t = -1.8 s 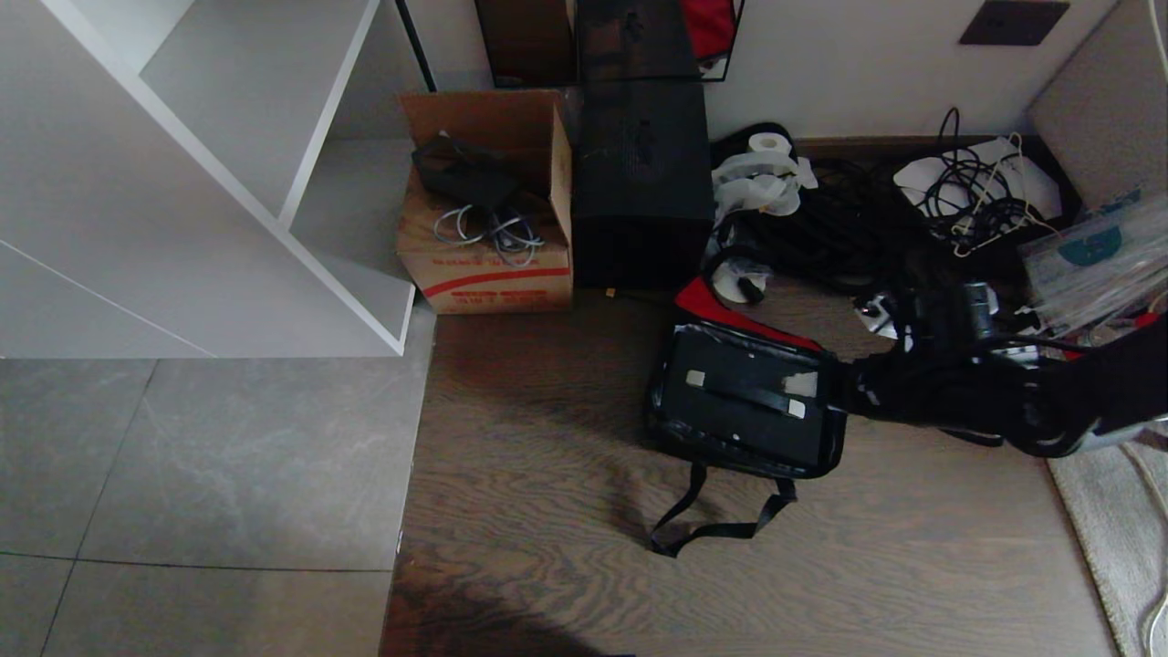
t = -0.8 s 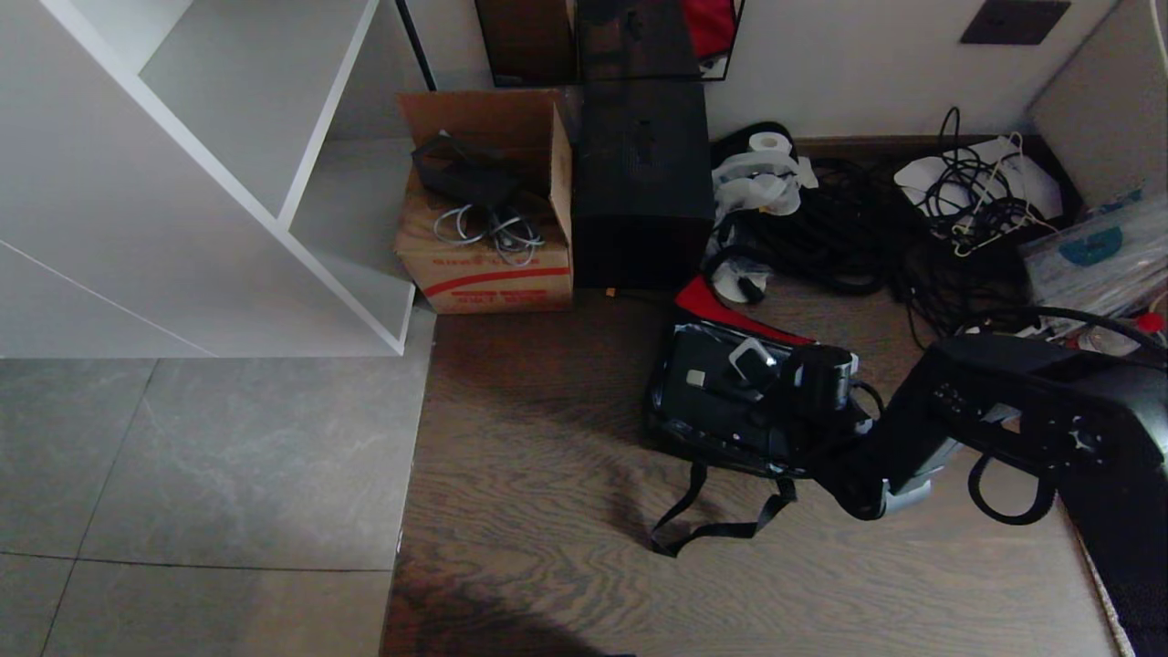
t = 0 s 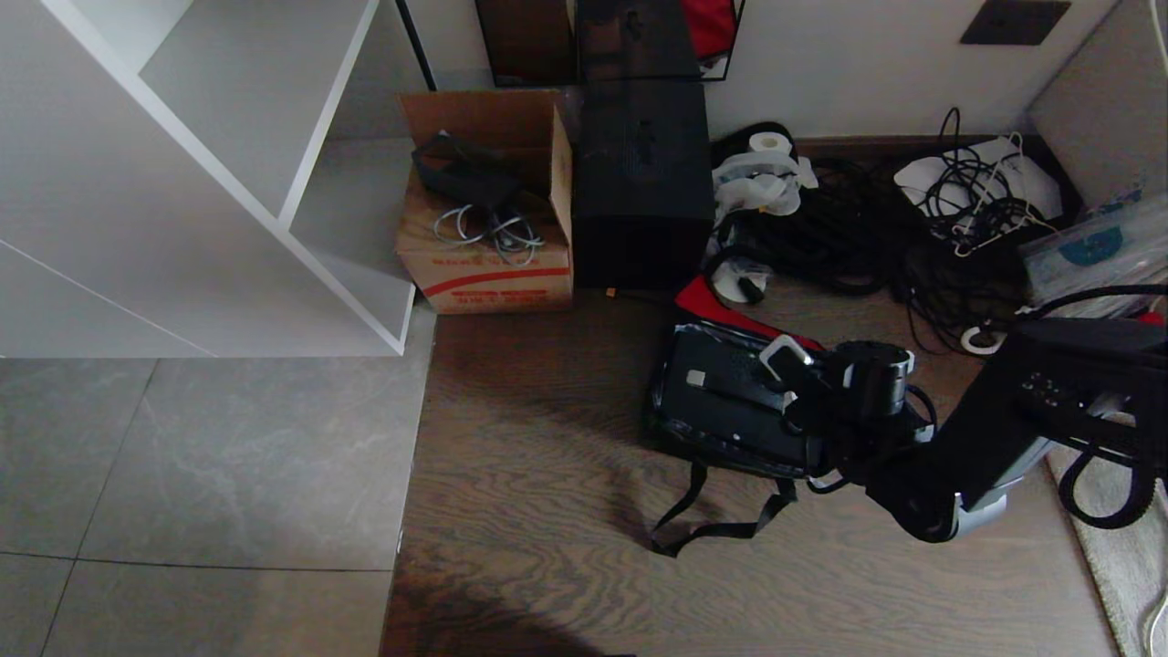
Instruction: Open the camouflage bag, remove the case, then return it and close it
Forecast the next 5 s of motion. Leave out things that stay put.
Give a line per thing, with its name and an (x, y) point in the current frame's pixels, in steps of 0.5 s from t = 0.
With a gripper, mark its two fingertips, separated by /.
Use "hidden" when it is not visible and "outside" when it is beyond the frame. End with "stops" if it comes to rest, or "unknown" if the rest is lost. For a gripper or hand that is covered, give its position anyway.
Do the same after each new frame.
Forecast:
black case with handle: (745, 396) (747, 391) (749, 386) (752, 380) (752, 381) (755, 390) (759, 387) (771, 366) stops
dark bag with red lining: (743, 391) (745, 386) (747, 380) (752, 372) (752, 374) (754, 383) (757, 378) (771, 355) stops
robot's right gripper: (794, 381)/(855, 335) (802, 381)/(865, 334) (802, 377)/(866, 330) (802, 376)/(866, 328) (802, 377)/(865, 329) (802, 376)/(867, 328) (801, 377)/(865, 330) (797, 371)/(861, 323) (802, 358)/(869, 309) (810, 362)/(882, 311) (797, 364)/(868, 309)

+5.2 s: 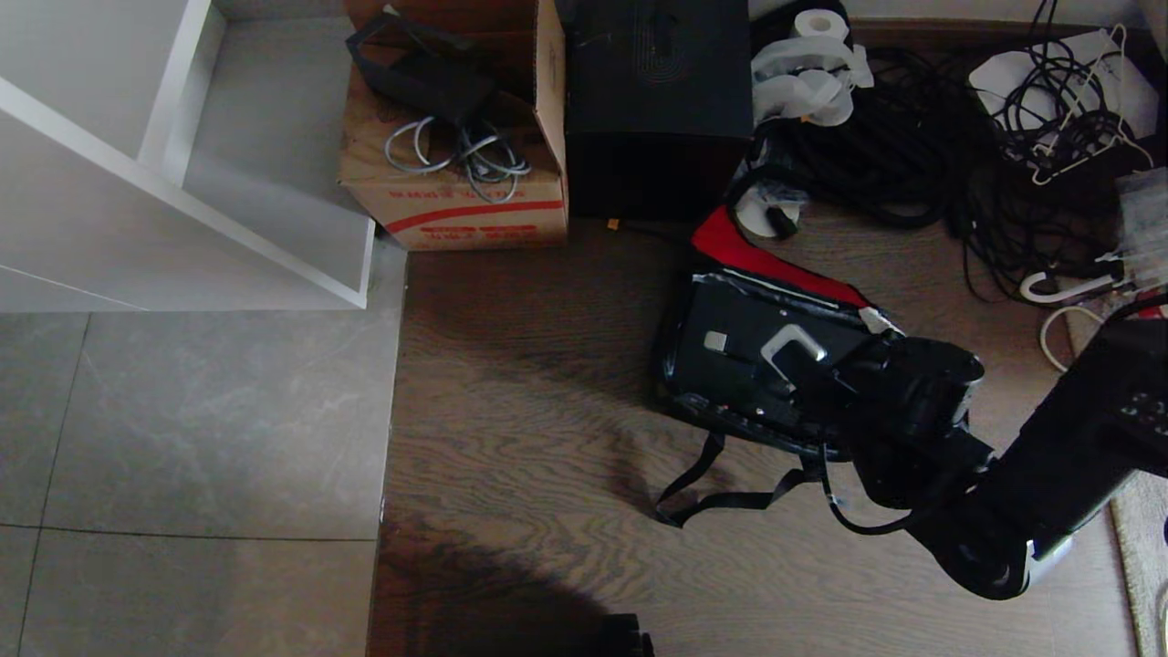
robot's right gripper: (800, 358)/(871, 302) (782, 361)/(846, 305) (779, 350)/(832, 293) (776, 361)/(821, 301) (776, 363)/(821, 303) (779, 357)/(824, 301) (782, 346)/(829, 290) (790, 328)/(841, 274) (804, 360)/(858, 300) (908, 396)/(1000, 326) (1113, 490)/outside

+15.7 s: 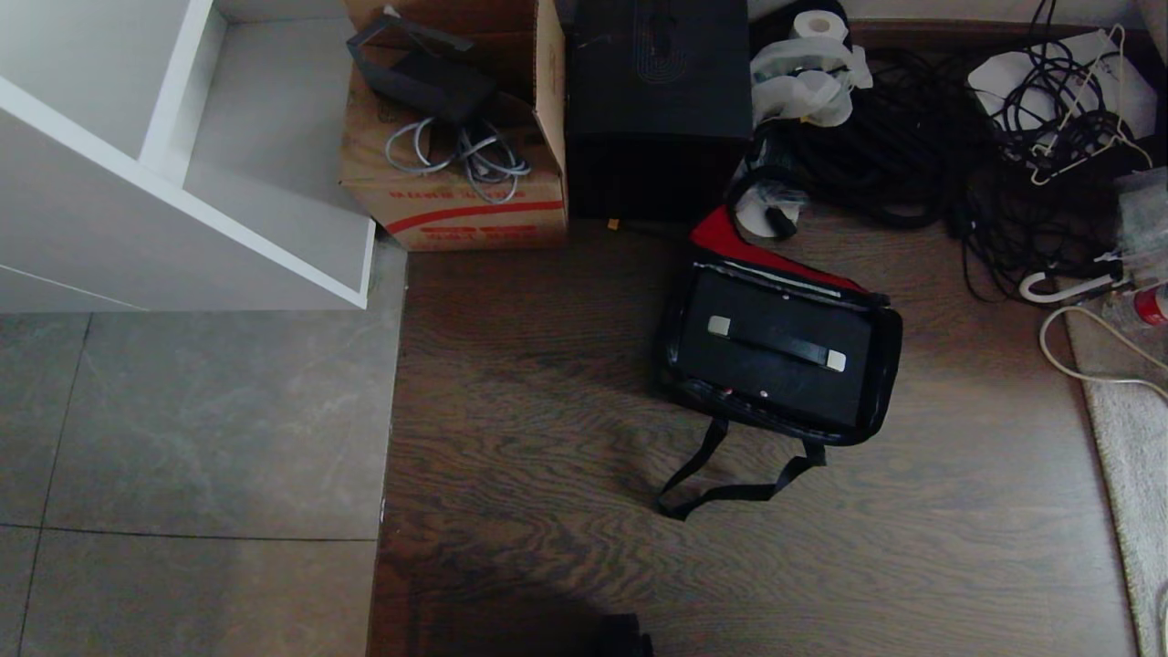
robot's right gripper: outside outside outside outside (1081, 453)/outside (1051, 458)/(1152, 472) (1095, 502)/(1140, 508) (1150, 577)/(1152, 577) (1159, 632)/(1161, 633) (1093, 521)/(1095, 521) (929, 376)/(931, 377)

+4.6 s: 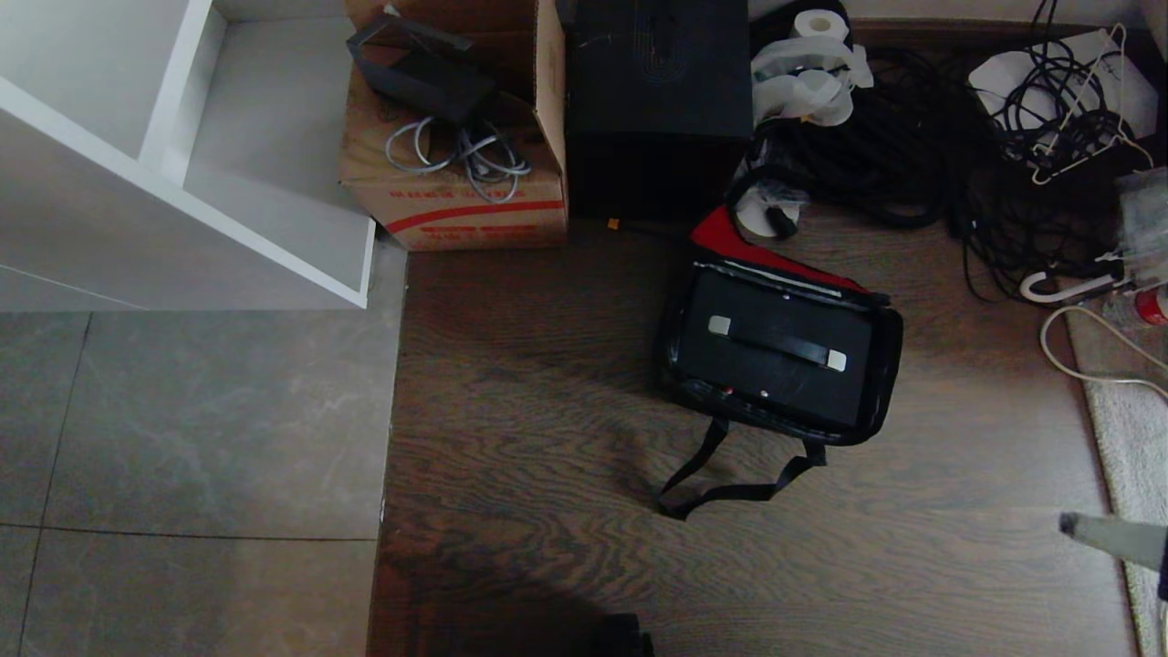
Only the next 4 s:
robot's right gripper: (1065, 490)/(1067, 491) (890, 354)/(895, 356) (751, 319)/(793, 317) (790, 355)/(844, 311) (796, 349)/(858, 296) (764, 347)/(822, 287) (774, 367)/(818, 308) (790, 362)/(835, 307) (796, 352)/(844, 301)

